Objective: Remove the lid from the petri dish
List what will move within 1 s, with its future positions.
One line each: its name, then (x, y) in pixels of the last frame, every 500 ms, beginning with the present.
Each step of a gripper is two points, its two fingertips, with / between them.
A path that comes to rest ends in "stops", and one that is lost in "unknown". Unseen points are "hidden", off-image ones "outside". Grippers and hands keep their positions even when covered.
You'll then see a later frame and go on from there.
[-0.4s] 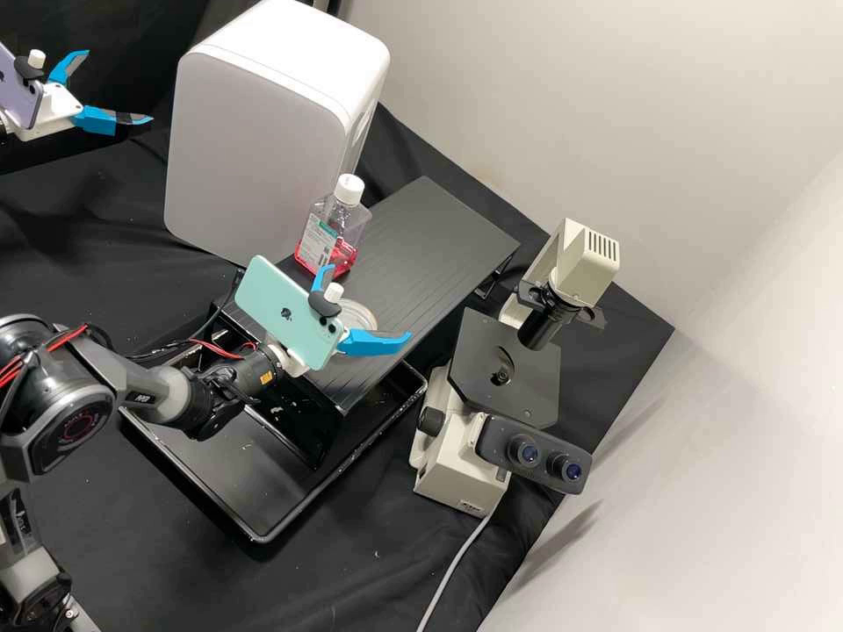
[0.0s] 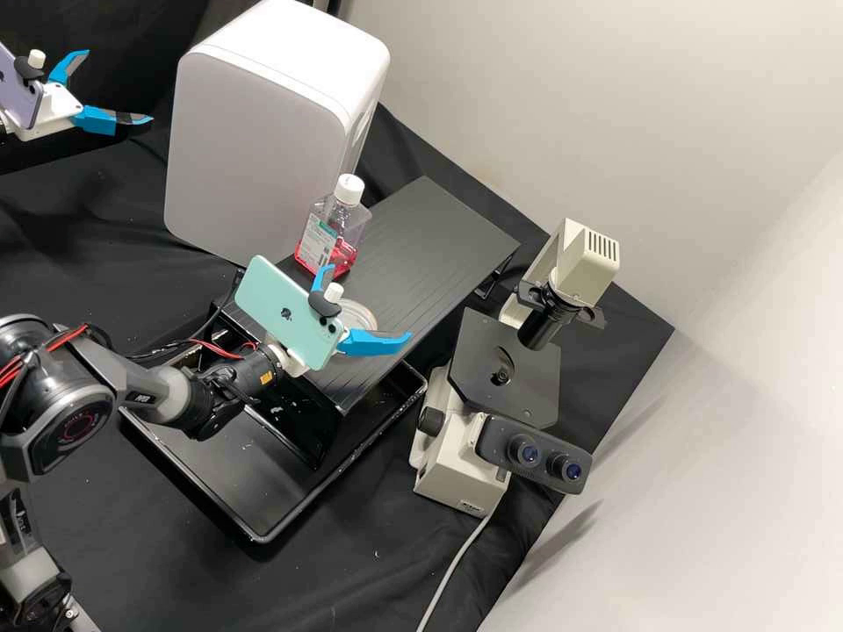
left gripper: (90, 51)/(153, 118) (117, 73)/(171, 145) (142, 151)/(171, 232)

